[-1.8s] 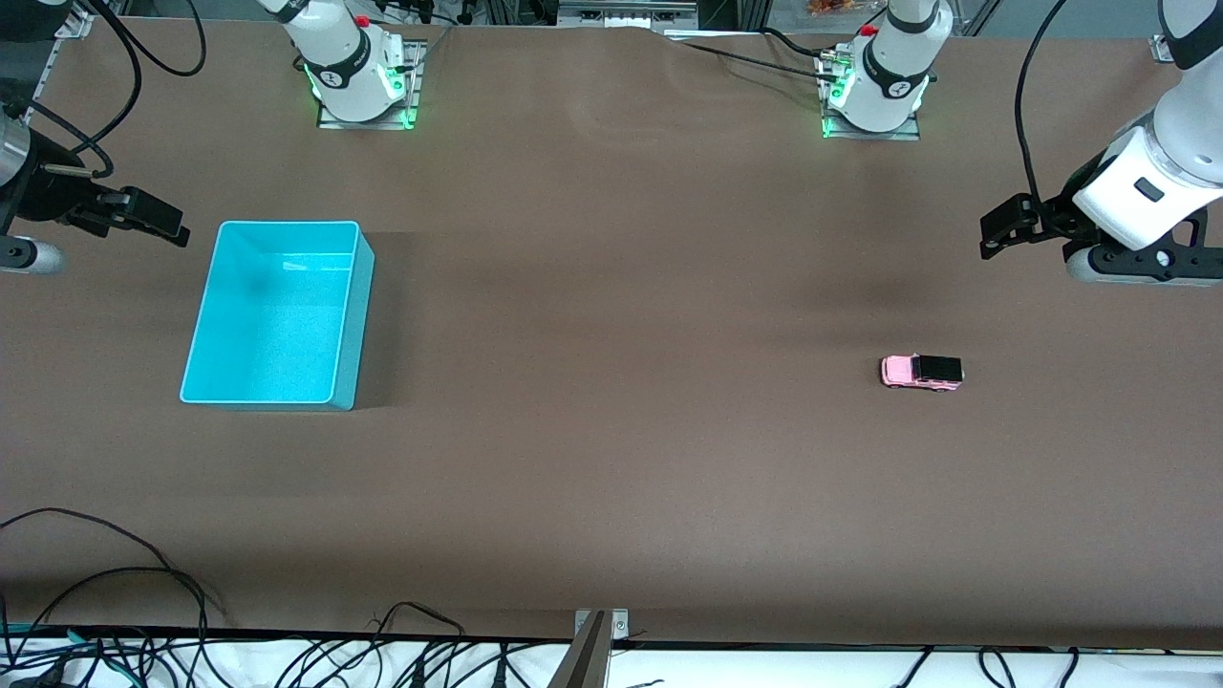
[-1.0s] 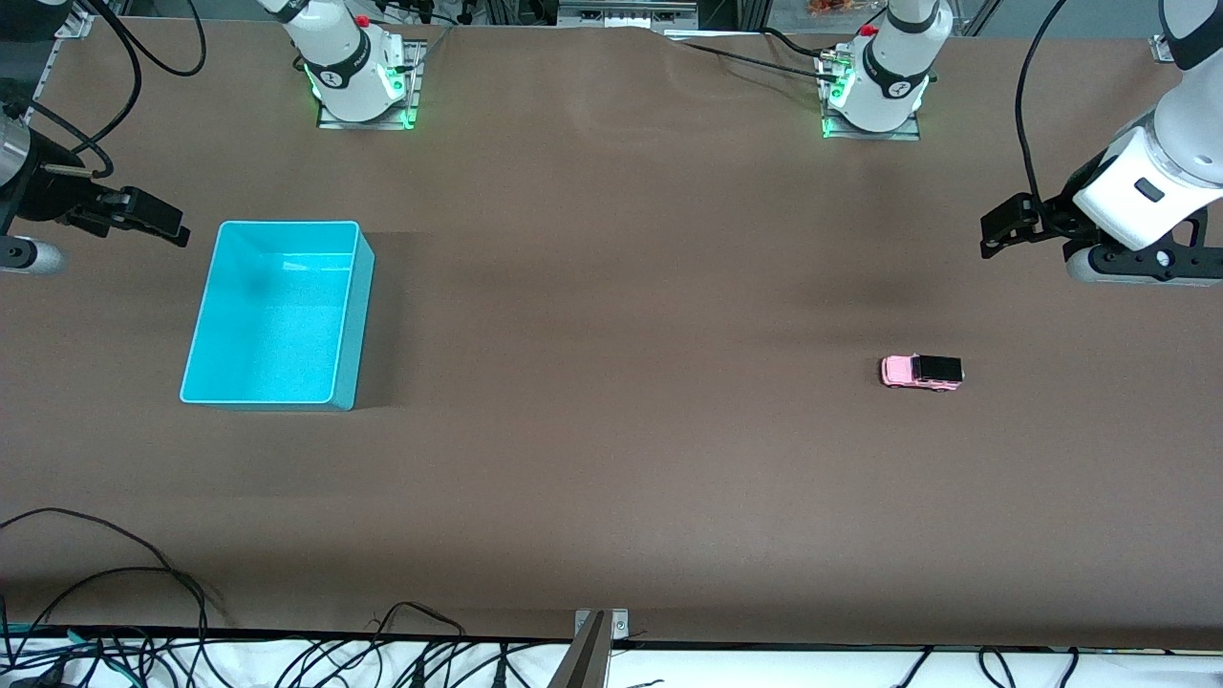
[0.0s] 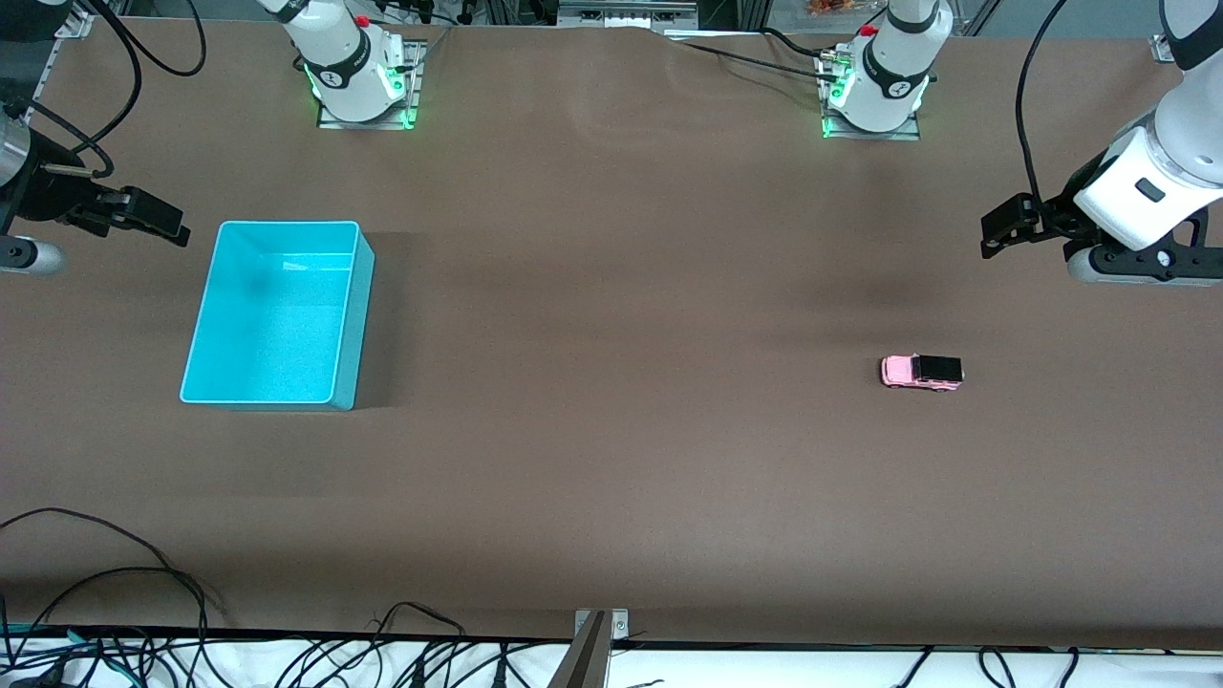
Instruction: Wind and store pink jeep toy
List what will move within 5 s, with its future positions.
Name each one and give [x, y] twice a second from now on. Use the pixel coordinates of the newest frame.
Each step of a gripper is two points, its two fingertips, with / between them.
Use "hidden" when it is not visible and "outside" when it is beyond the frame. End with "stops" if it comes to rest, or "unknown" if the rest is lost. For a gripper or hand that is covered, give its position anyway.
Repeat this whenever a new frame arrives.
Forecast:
robot's left gripper: [987, 249]/[1062, 253] [988, 249]/[1063, 252] [989, 248]/[1064, 251] [989, 247]/[1064, 250] [989, 247]/[1064, 250] [989, 247]/[1064, 251] [1009, 248]/[1082, 266] [1015, 273]/[1072, 315] [999, 318]/[1036, 369] [944, 334]/[966, 382] [931, 339]/[942, 388]

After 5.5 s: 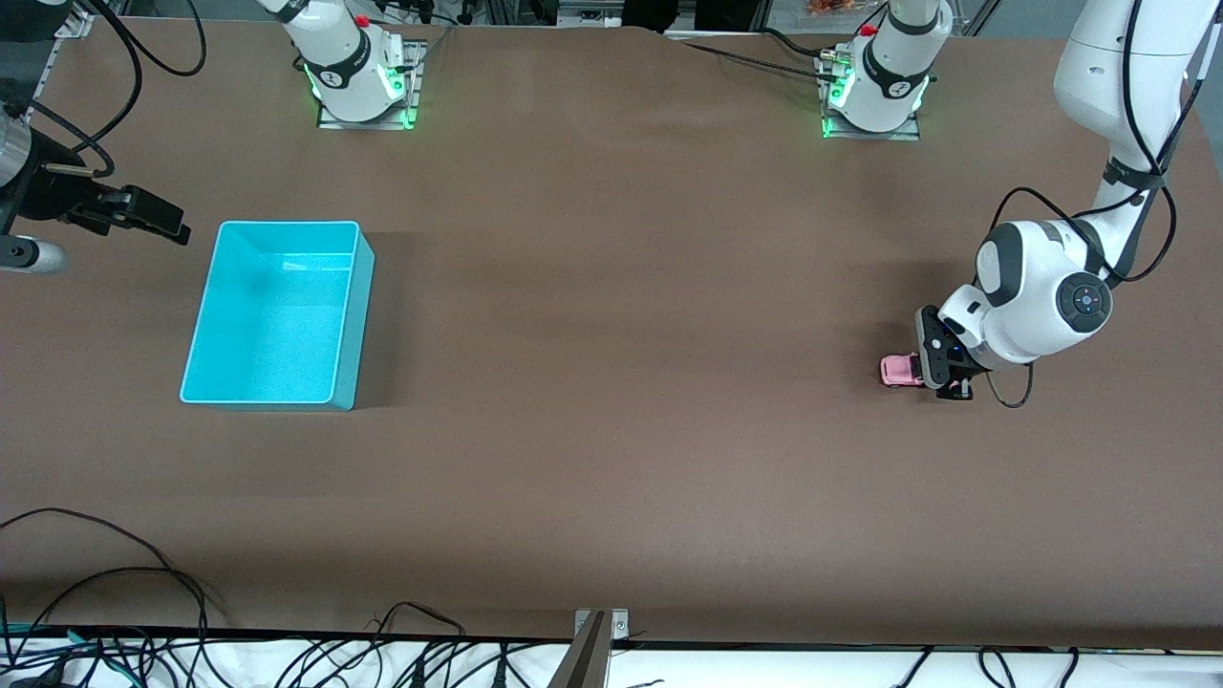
pink toy jeep: [921, 371] [921, 371] [946, 372] [1009, 373] [1030, 373] [1014, 371] [944, 368] [846, 365] [715, 360] [571, 352] [442, 345]
robot's left gripper: [924, 356]/[928, 386] [924, 359]/[927, 385] [937, 360]/[941, 386] [1016, 361]/[1022, 386] [1036, 361]/[1041, 386] [1039, 339]/[1043, 389] [1046, 317]/[1061, 371] [1003, 314]/[1034, 366] [986, 290]/[1039, 334] [976, 254]/[1040, 292] [957, 251]/[1029, 283]

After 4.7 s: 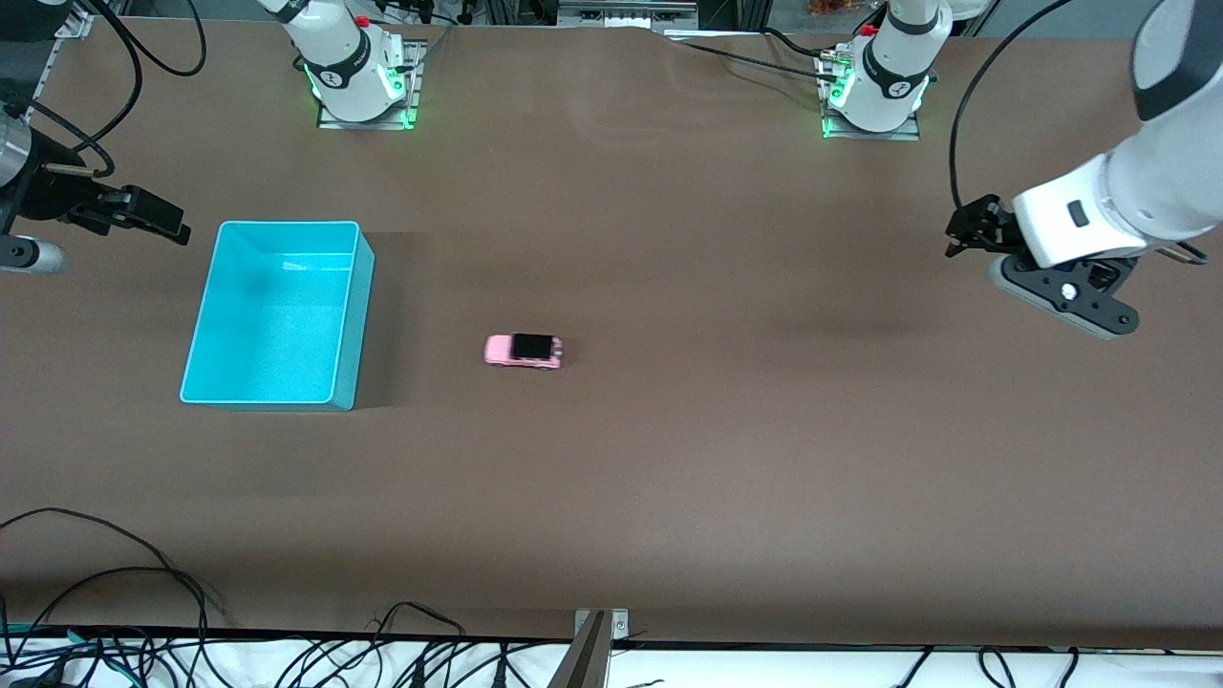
pink toy jeep: [524, 350] [401, 342] [397, 342] [397, 342] [397, 342] [397, 342] [397, 342] [397, 342] [397, 336] [386, 331] [283, 292]
robot's left gripper: [954, 249]/[1022, 283] [971, 255]/[1045, 286] [968, 263]/[1045, 281] [964, 264]/[1040, 279] [981, 258]/[1055, 270] [975, 234]/[1049, 244] stops
robot's right gripper: [111, 228]/[183, 236] [111, 228]/[183, 236] [122, 230]/[194, 238] [201, 290]/[268, 272] [274, 347]/[313, 296] [349, 370]/[363, 316] [387, 366]/[397, 316] [395, 355]/[402, 308] [398, 346]/[401, 322] [382, 343]/[385, 316] [273, 306]/[274, 275]

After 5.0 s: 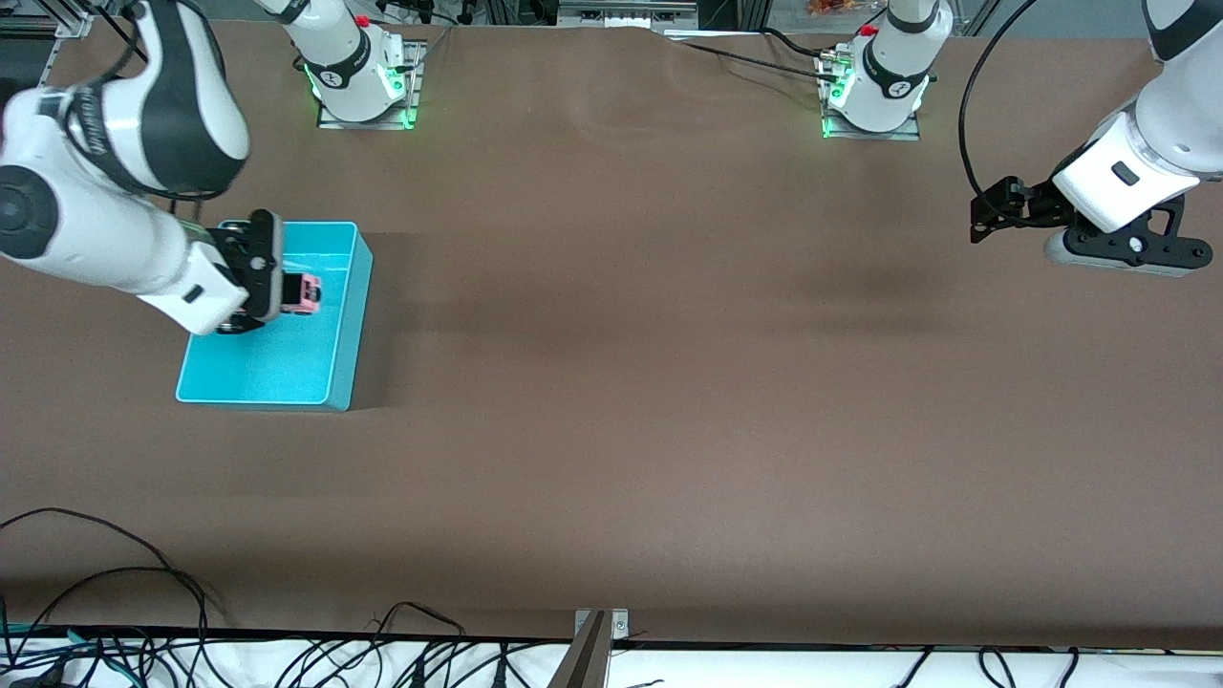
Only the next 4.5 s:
pink toy jeep: [283, 292] [248, 285] [281, 281] [286, 277] [291, 274] stops
robot's right gripper: [273, 306]/[274, 275] [243, 299]/[242, 270] [278, 293]/[279, 267] [289, 284]/[291, 259] [279, 300]/[283, 253] [213, 323]/[234, 267] [136, 285]/[194, 243] [62, 260]/[142, 246] [67, 213]/[145, 222] [72, 174]/[149, 178]

